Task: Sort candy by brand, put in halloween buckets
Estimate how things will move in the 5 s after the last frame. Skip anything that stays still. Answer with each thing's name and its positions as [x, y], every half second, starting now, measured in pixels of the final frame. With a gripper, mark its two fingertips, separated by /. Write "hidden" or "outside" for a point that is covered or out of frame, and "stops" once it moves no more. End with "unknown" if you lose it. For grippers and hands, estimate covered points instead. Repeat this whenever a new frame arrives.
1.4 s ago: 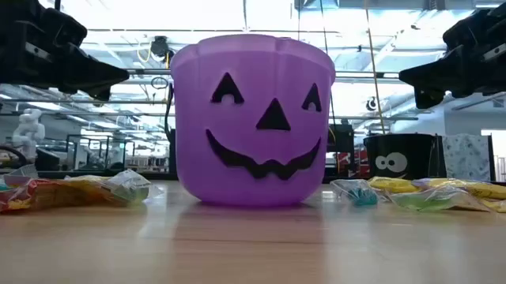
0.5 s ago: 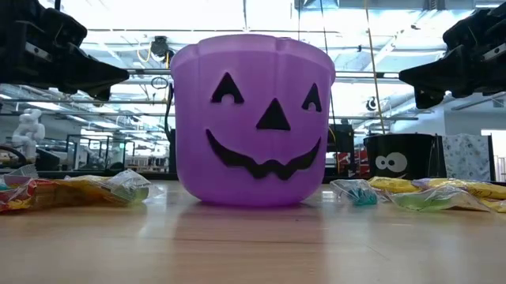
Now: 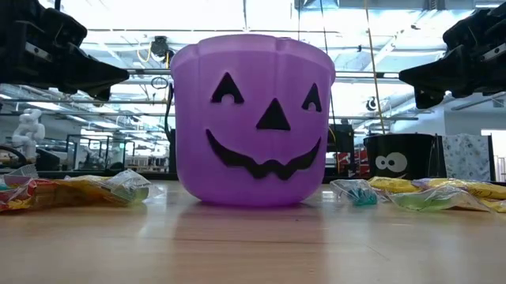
robot's left gripper: [127, 77]/[126, 76] [127, 77]/[126, 76] [127, 77]/[126, 76] [127, 77]/[126, 76] [127, 77]/[126, 76] [127, 77]/[126, 76] [127, 77]/[126, 76] [127, 77]/[126, 76] [127, 76]/[126, 76] [131, 61]/[130, 60] outside
robot's right gripper: [400, 77]/[400, 77] [400, 77]/[400, 77] [400, 76]/[400, 76] [400, 76]/[400, 76] [400, 77]/[400, 77] [399, 76]/[399, 76] [400, 45]/[400, 45] outside outside [369, 69]/[369, 69] [368, 67]/[368, 67]

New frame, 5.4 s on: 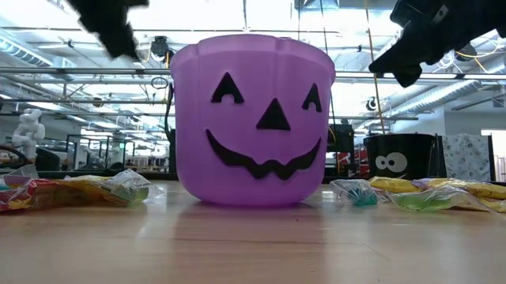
brown wrapped candy bar: hidden hidden hidden hidden [25, 161] [127, 51] hidden hidden [187, 39] [193, 32] hidden
robot's left gripper: [137, 65]/[137, 64] [24, 107]/[24, 105] outside outside outside [136, 48]/[137, 48] outside outside [173, 50]/[173, 50] [196, 19]/[196, 19] outside
robot's right gripper: [369, 69]/[369, 69] [374, 86]/[374, 86] [367, 81]/[367, 81] [367, 81]/[367, 81] [367, 81]/[367, 81] [365, 83]/[365, 83] [357, 80]/[357, 80] [355, 92]/[355, 92] stops

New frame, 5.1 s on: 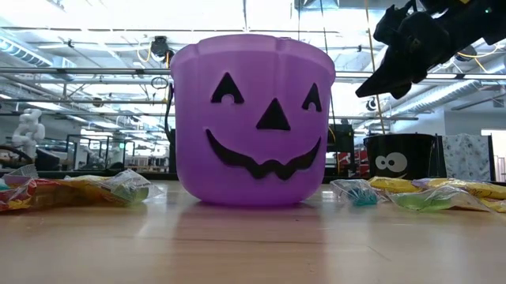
brown wrapped candy bar: hidden hidden [210, 1] [237, 10] [246, 13] [249, 13] [250, 15] hidden hidden hidden hidden
robot's left gripper: outside outside outside [232, 11]/[233, 9] [238, 15]/[240, 14] [240, 16]/[241, 15] [244, 13]/[245, 11] [207, 8]/outside [199, 1]/outside [199, 1]/outside [198, 2]/outside
robot's right gripper: [356, 94]/[356, 94] [340, 56]/[340, 56] outside [279, 10]/[281, 22] [256, 18]/[261, 28] [257, 18]/[260, 25] [257, 24]/[258, 24] [268, 18]/[268, 18] outside [331, 24]/[331, 24] [396, 95]/[396, 95]

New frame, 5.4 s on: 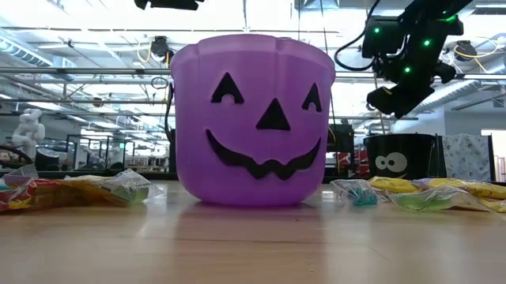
brown wrapped candy bar: [422, 183] [422, 183] [422, 183] [414, 172] [375, 115] [336, 58] hidden hidden [351, 6] [369, 48] [384, 103]
robot's left gripper: [198, 6]/outside [198, 7]/outside [201, 7]/outside [202, 9]/outside [202, 9]/outside [202, 9]/outside [202, 12]/outside [207, 18]/[214, 6] [207, 18]/[214, 6] [183, 53]/[190, 41] [87, 100]/[90, 87]
robot's right gripper: [397, 117]/[403, 114] [373, 88]/[380, 90] [384, 157]/[384, 151] [383, 190]/[382, 180] [383, 182]/[383, 182] [339, 74]/[339, 74] outside outside outside [369, 50]/[369, 50] [394, 102]/[394, 102]

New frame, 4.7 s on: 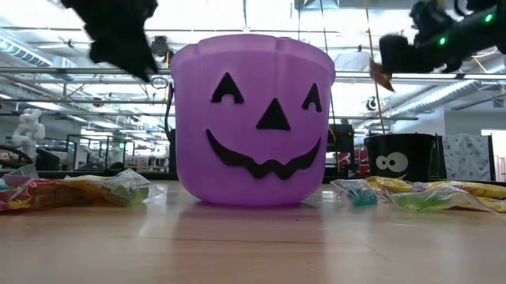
brown wrapped candy bar: [381, 76] [387, 121] hidden hidden hidden hidden hidden hidden hidden hidden hidden
robot's left gripper: [149, 82]/[156, 72] [38, 102]/[38, 85] outside outside outside outside [88, 9]/[88, 9] outside outside outside outside
robot's right gripper: [382, 72]/[383, 72] [387, 108]/[391, 108] [369, 87]/[384, 89] [366, 86]/[380, 88] [366, 86]/[380, 88] [367, 88]/[380, 89] [351, 76]/[359, 82] [348, 37]/[345, 51] [350, 32]/[345, 48] stops

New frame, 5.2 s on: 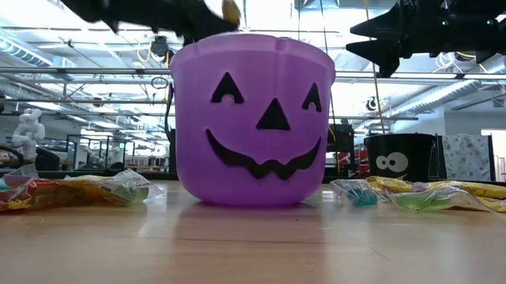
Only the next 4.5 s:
yellow candy packet: [390, 185] [390, 185] [390, 185] [390, 185] [390, 185] [389, 185] [390, 185] [386, 177] [378, 162] [371, 148]
robot's left gripper: [236, 30]/[236, 30] [252, 101]/[253, 99] [250, 78]/[254, 72] [215, 50]/[216, 43] [203, 67]/[205, 63] [201, 70]/[202, 66] [201, 70]/[202, 66] [197, 74]/[197, 71] stops
robot's right gripper: [350, 30]/[345, 46] [347, 46]/[346, 59] [353, 59]/[349, 74] [384, 102]/[377, 115] [383, 147]/[378, 150] [376, 174]/[371, 174] [376, 170]/[369, 171] [412, 186]/[405, 184] [407, 196]/[402, 195] [396, 188]/[395, 188]

